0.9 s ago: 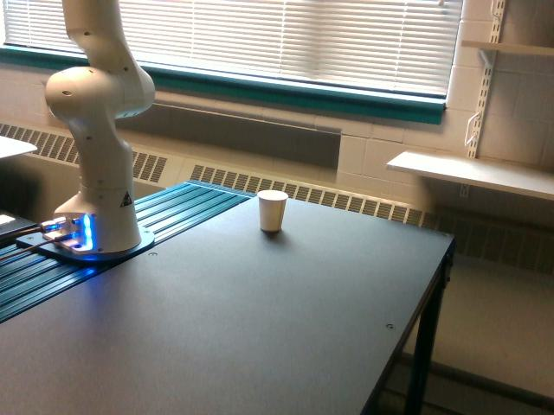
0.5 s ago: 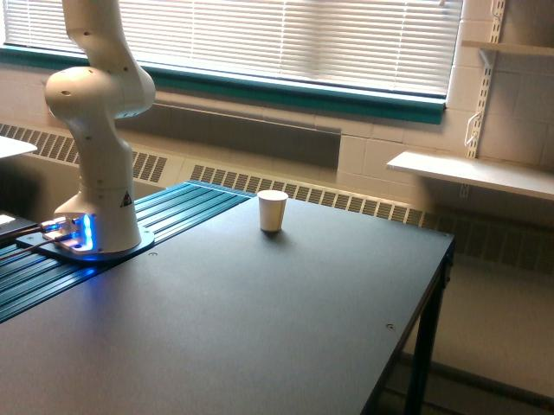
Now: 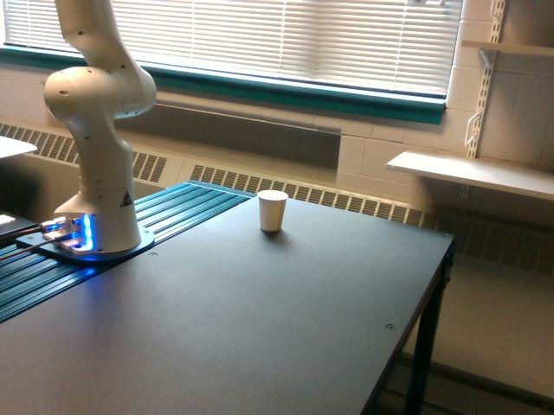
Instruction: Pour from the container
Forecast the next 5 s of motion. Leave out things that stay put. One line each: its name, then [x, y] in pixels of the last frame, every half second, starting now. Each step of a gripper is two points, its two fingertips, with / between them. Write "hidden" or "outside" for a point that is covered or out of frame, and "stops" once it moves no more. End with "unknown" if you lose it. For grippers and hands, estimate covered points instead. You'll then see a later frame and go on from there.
clear plastic cup: hidden [375, 22] [314, 90] [279, 117] [261, 134] [253, 149] [248, 161] [247, 164] [243, 165] [241, 165] [246, 161]
wrapped candies: hidden [360, 37] [300, 101] [266, 124] [250, 139] [243, 152] [237, 164] [236, 165] [233, 167] [230, 165] [236, 162]
gripper: outside [373, 24]/[374, 25] [316, 93]/[317, 92] [278, 120]/[278, 119] [261, 136]/[260, 135] [251, 155]/[251, 153] [249, 162]/[249, 161] [248, 165]/[248, 163] [245, 166]/[245, 165] [242, 165]/[242, 164] [246, 162]/[246, 160]

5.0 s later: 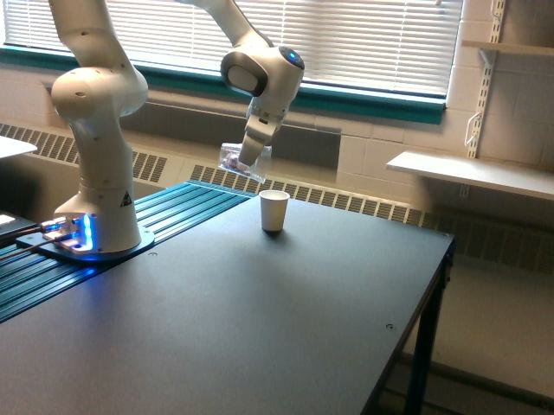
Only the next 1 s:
wrapped candies: [236, 162] [235, 163] [261, 174]

